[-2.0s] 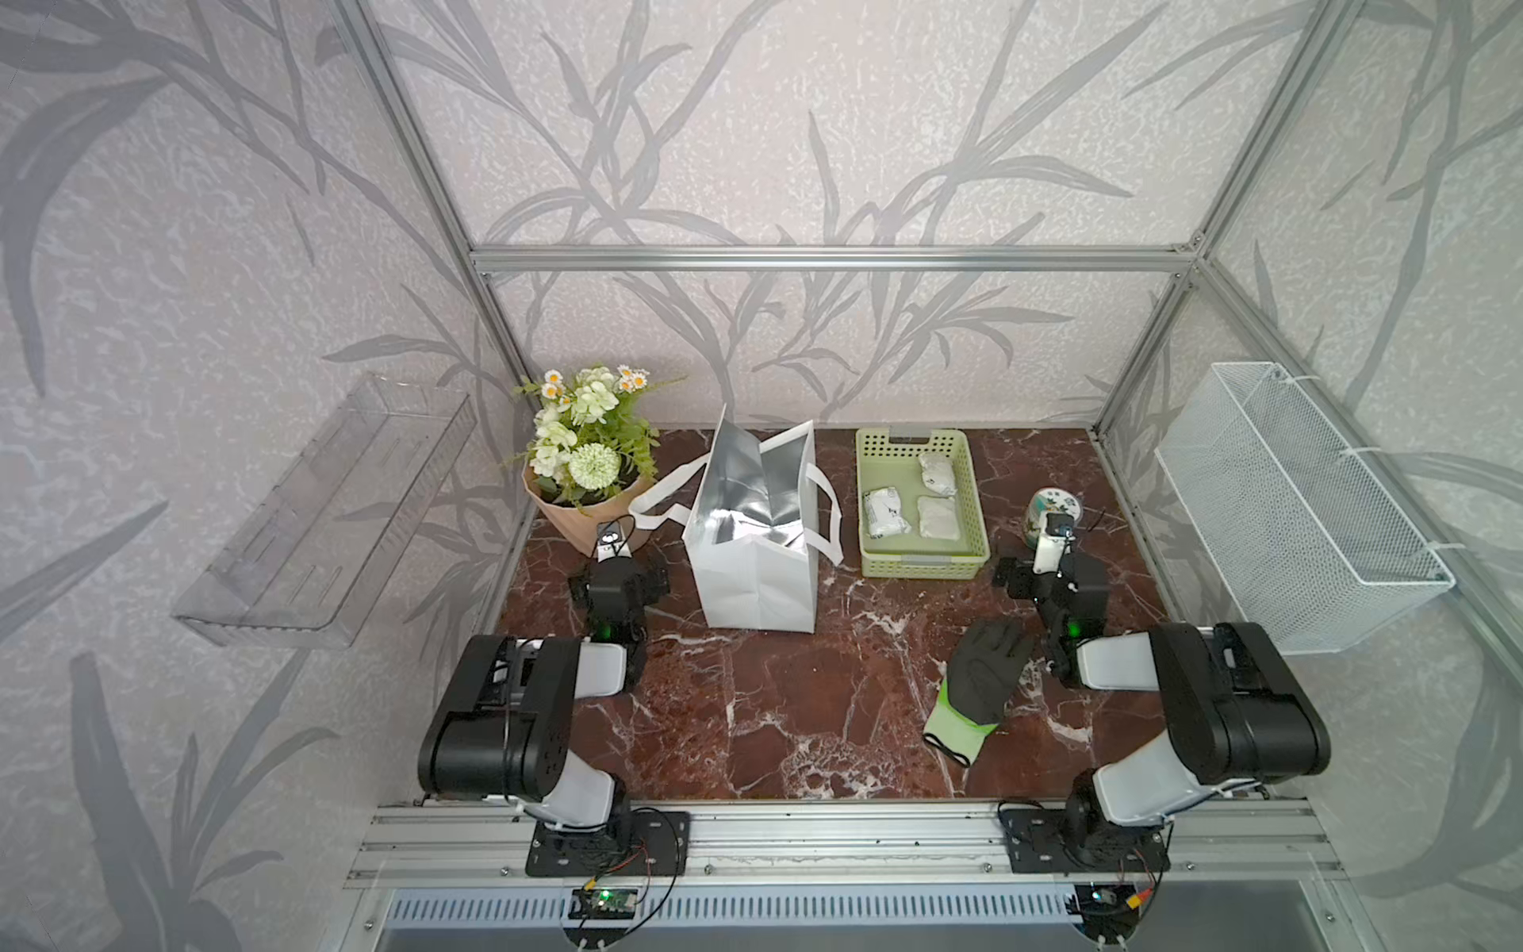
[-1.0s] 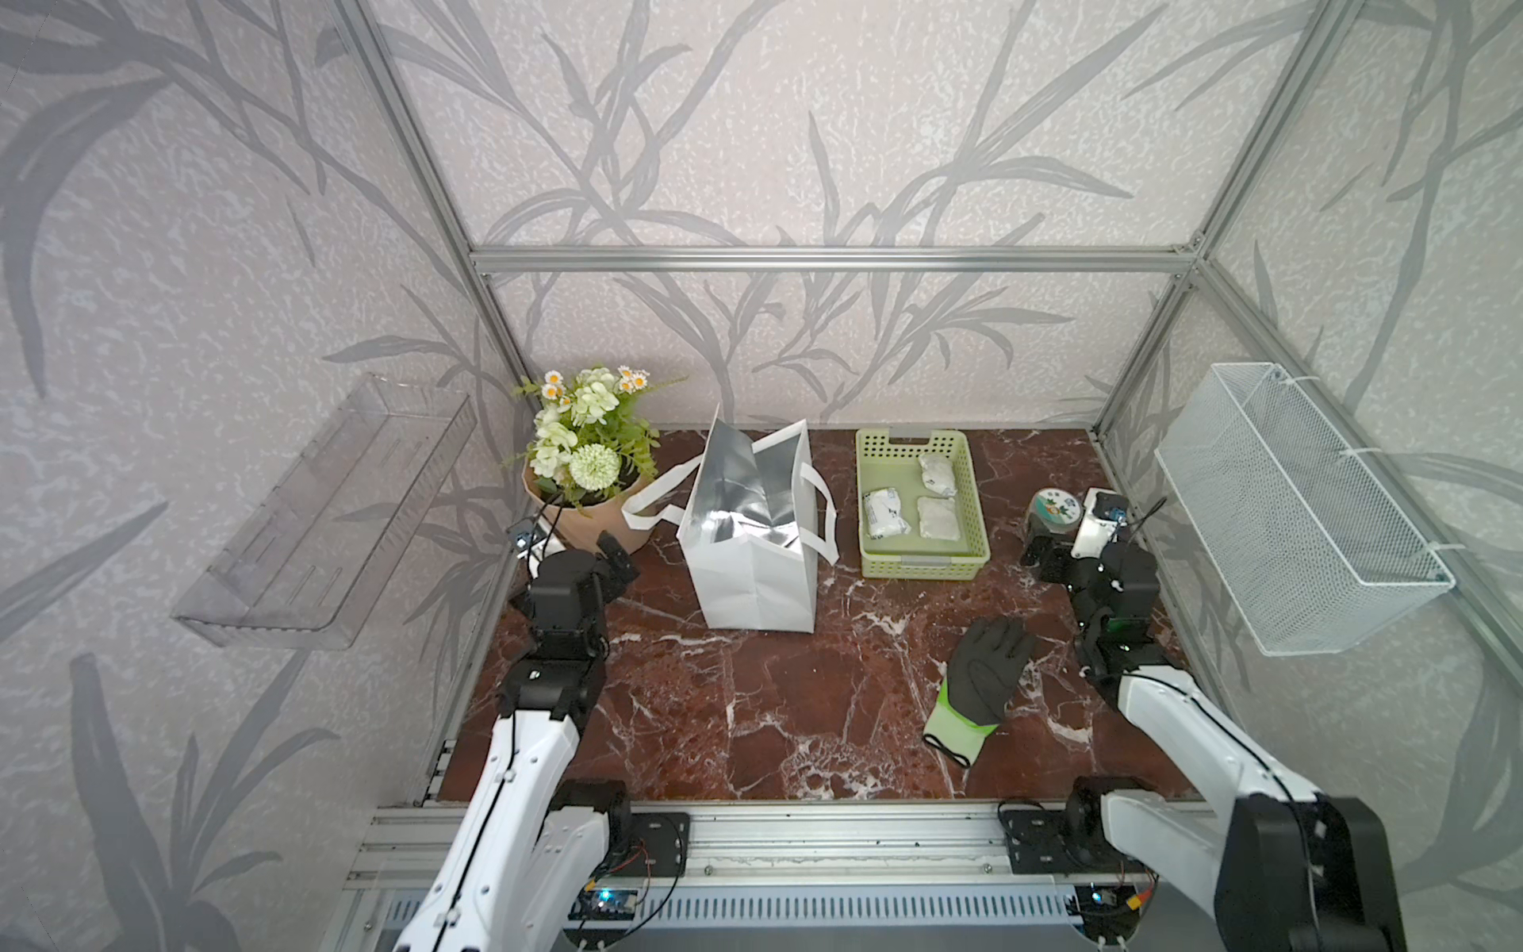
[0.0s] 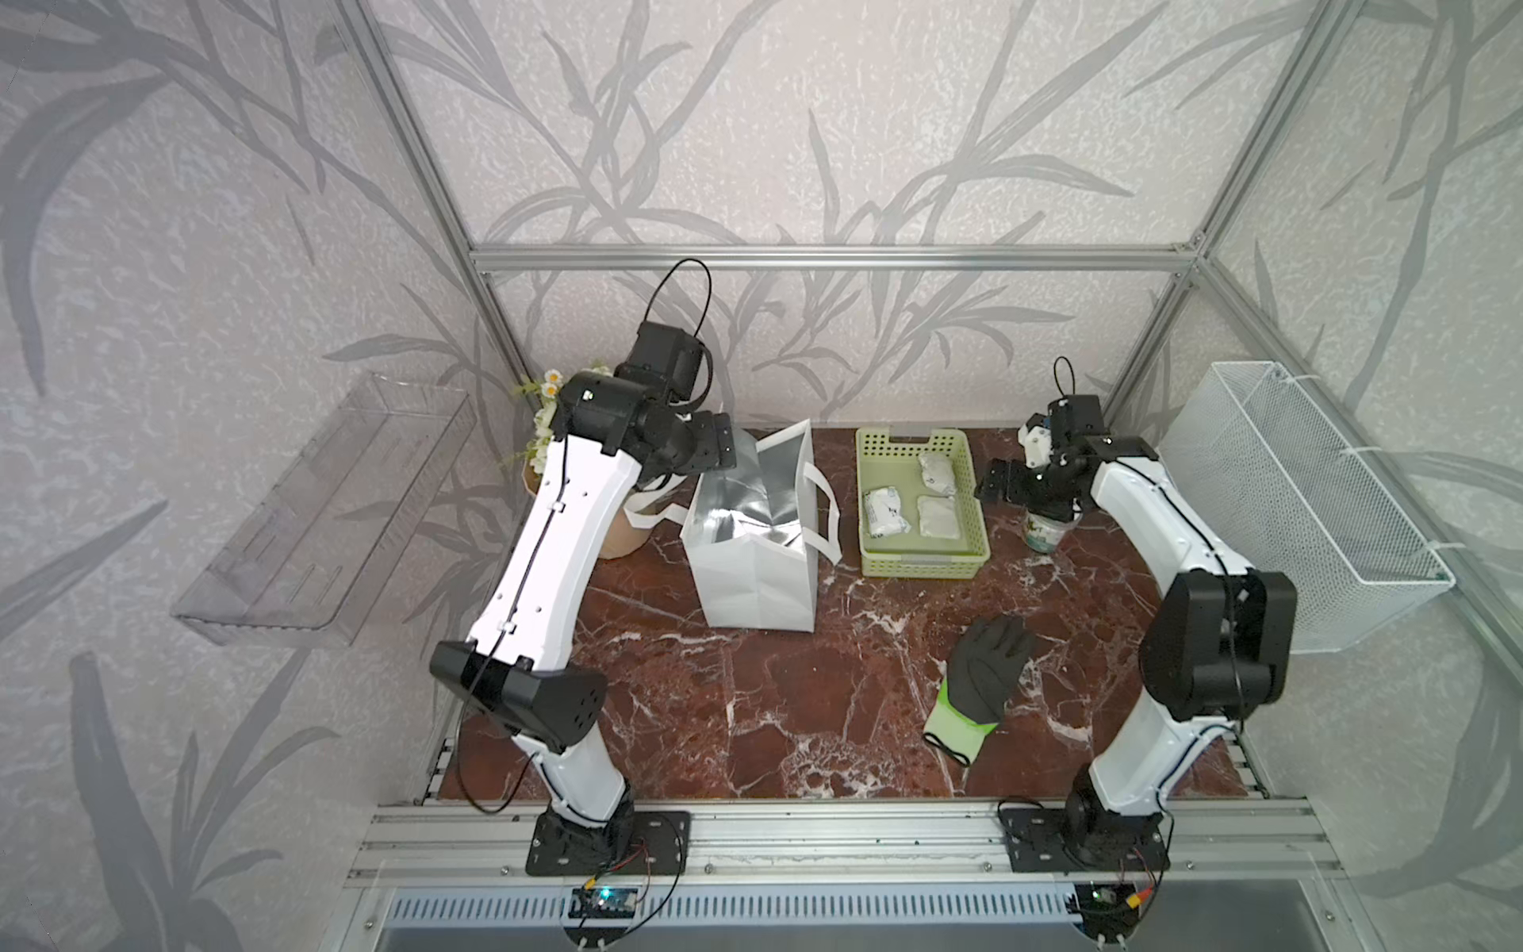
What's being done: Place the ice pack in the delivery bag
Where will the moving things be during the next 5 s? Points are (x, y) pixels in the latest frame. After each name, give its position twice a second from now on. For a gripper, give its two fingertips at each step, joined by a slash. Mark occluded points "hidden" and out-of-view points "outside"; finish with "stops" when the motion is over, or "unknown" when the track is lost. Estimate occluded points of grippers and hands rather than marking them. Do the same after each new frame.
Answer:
white insulated delivery bag: (752, 528) (752, 529) (752, 531) (764, 533) (794, 529) (814, 538) stops
green plastic basket: (921, 502) (921, 502) (924, 508) (938, 538) stops
white ice pack with blue print: (885, 512) (885, 512) (888, 518) (899, 547) (899, 547) (900, 547) (901, 547) (886, 510) (846, 431) (802, 516) hidden
flat white ice pack: (938, 516) (938, 516) (941, 523) (954, 555) stops
white ice pack: (938, 474) (938, 474) (940, 479) (952, 505) (952, 505) hidden hidden hidden (952, 505) stops
robot's left gripper: (663, 463)/(725, 454) (706, 463)/(713, 462) (721, 468)/(721, 468) (750, 472)/(751, 472) (767, 473)/(767, 472) (760, 485)/(761, 484) stops
robot's right gripper: (976, 494)/(1028, 507) (959, 505)/(1004, 514) (974, 529)/(976, 530) (994, 565)/(1009, 565) (938, 528)/(986, 527) (887, 552)/(930, 552) (883, 558)/(917, 556) (903, 539)/(936, 539) (868, 428)/(906, 424) (780, 485)/(832, 462) (884, 446)/(947, 429)

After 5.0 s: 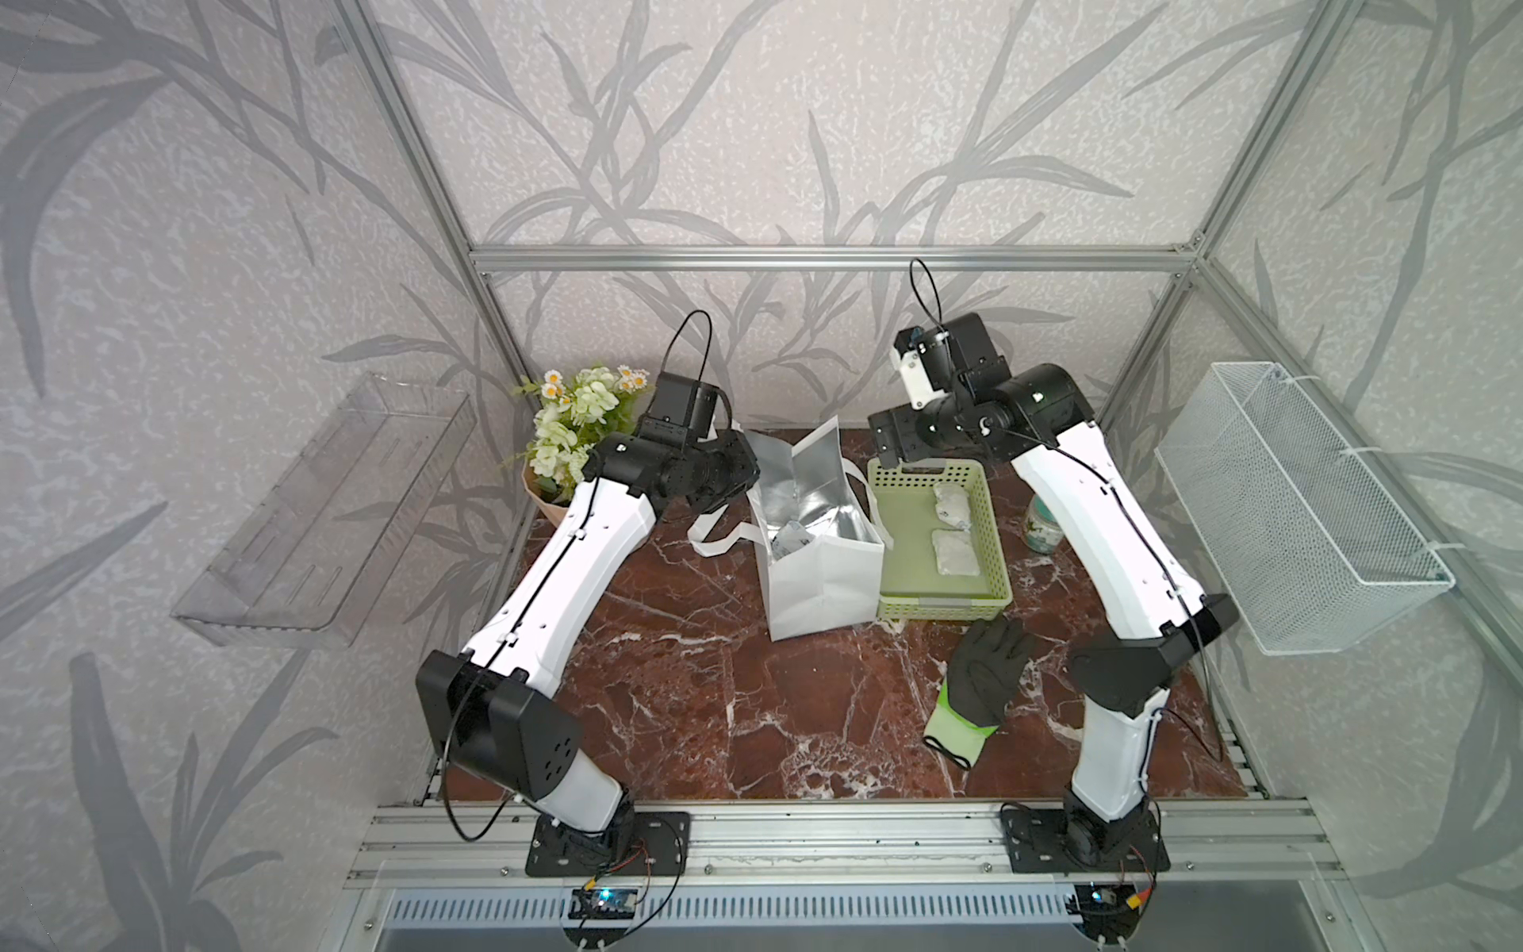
flat white ice pack: (954, 555) (954, 555) (954, 555) (954, 552) (864, 437) hidden hidden hidden hidden hidden hidden
robot's right gripper: (874, 440)/(937, 422) (933, 537)/(991, 534) (929, 558)/(975, 559) (934, 552)/(970, 554) (868, 425)/(907, 422) (781, 493)/(824, 476) (843, 431)/(903, 413) (932, 471)/(989, 467) (922, 513)/(973, 508) (928, 515)/(966, 513) (935, 518)/(964, 517)

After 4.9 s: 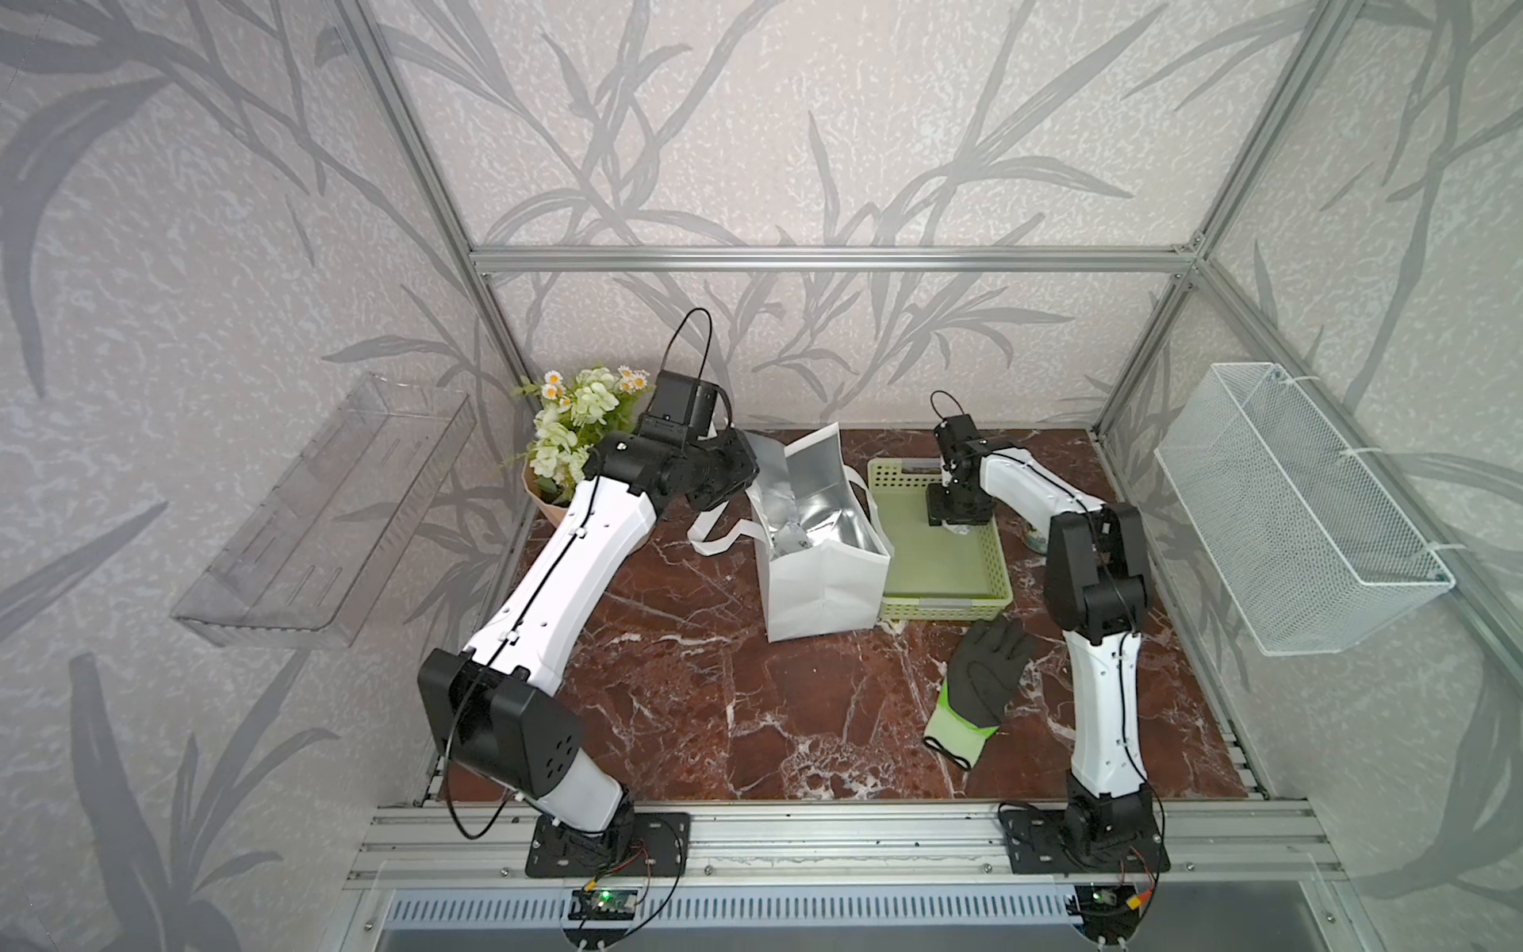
white ice pack: (959, 514) (899, 421) (785, 500) hidden hidden hidden hidden hidden hidden hidden hidden
robot's left gripper: (752, 473)/(752, 472) (753, 476)/(754, 475) (754, 476)/(754, 475) (735, 486)/(767, 470) (752, 526)/(781, 517) (761, 526)/(763, 525) (746, 518)/(746, 518) stops
robot's right gripper: (934, 519)/(962, 519) (883, 450)/(915, 443) (788, 494)/(827, 476) (811, 452)/(869, 428) (868, 440)/(928, 422) (877, 455)/(932, 433) (850, 548)/(864, 504) (794, 541)/(796, 515) (769, 535)/(769, 514) stops

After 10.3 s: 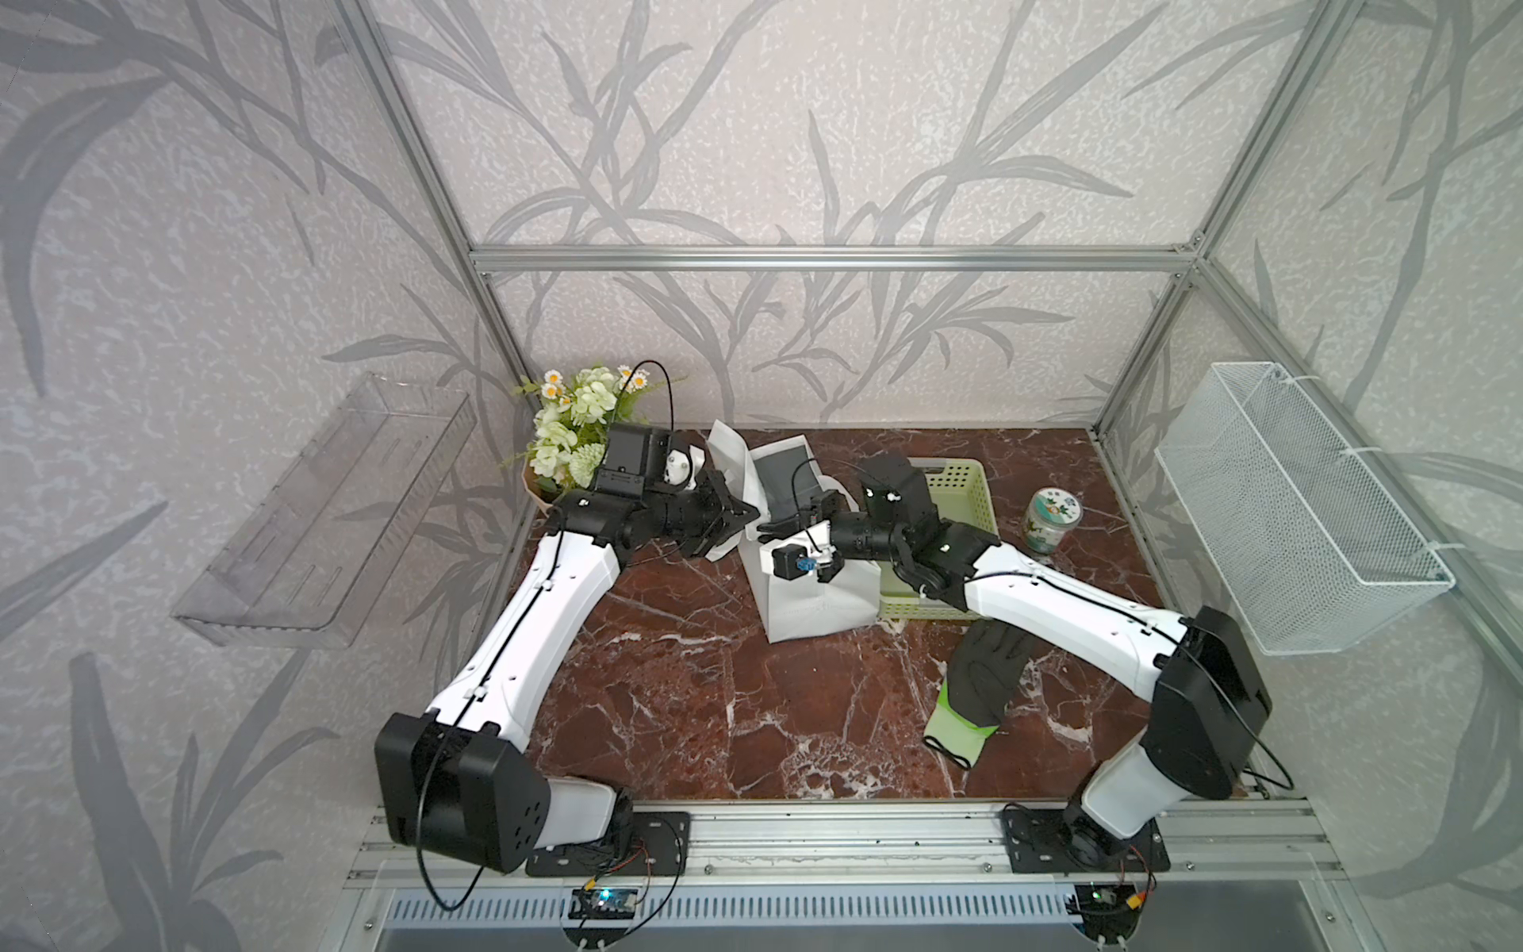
robot's left gripper: (755, 514)/(755, 513) (756, 511)/(756, 511) (750, 511)/(759, 501) (704, 496)/(726, 471) (738, 537)/(763, 517) (752, 537)/(760, 530) (758, 526)/(759, 525) stops
robot's right gripper: (760, 539)/(759, 529) (760, 538)/(759, 532) (762, 530)/(762, 530) (766, 495)/(766, 492) (802, 515)/(804, 485) (804, 540)/(803, 514) (782, 556)/(780, 540) (775, 545)/(773, 535) stops

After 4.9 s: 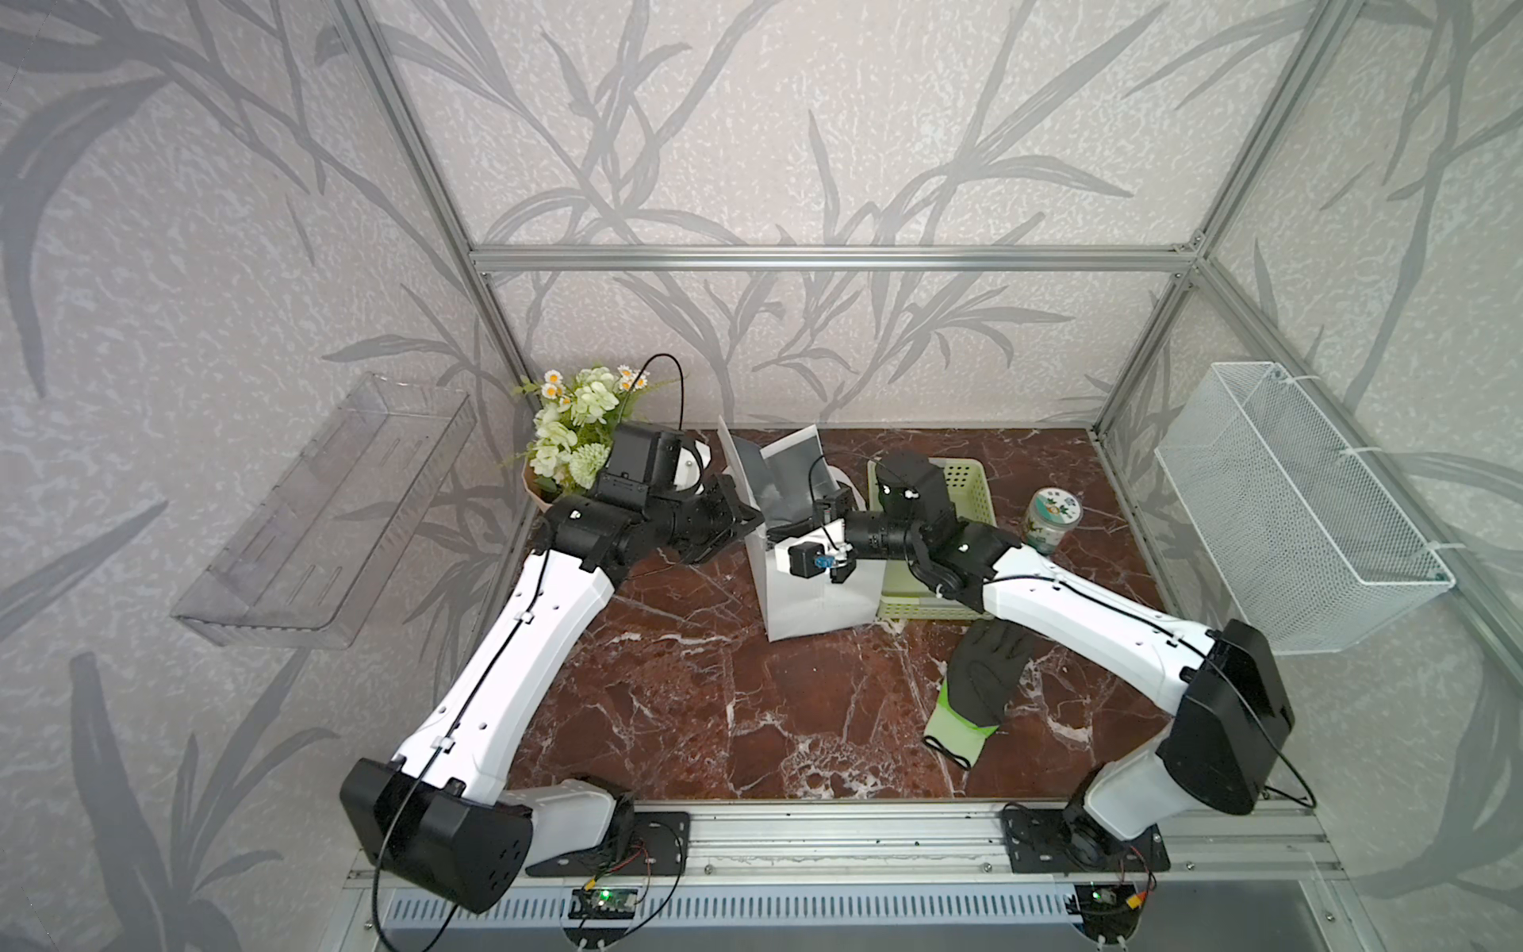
white adhesive backing strip: (742, 474) (744, 473) (754, 465) (791, 437) (889, 420) (1009, 545) (1024, 595) (1054, 635) stops
robot's left gripper: (762, 520)/(762, 519) (758, 524)/(766, 517) (710, 523)/(743, 496) (674, 534)/(716, 508) (652, 525)/(699, 497) (639, 511)/(688, 482) (651, 518)/(700, 492) (664, 522)/(714, 503) (706, 565)/(759, 567) (709, 511)/(763, 490) (727, 489)/(762, 471)
robot's right gripper: (768, 536)/(768, 535) (771, 532)/(771, 530) (768, 501)/(768, 500) (805, 367)/(805, 366) (932, 351)/(933, 350) (1119, 502)/(1120, 501) (1118, 592)/(1119, 592) (1095, 599)/(1128, 583) (957, 480)/(1000, 449) (846, 430)/(872, 399) (839, 445)/(847, 413)

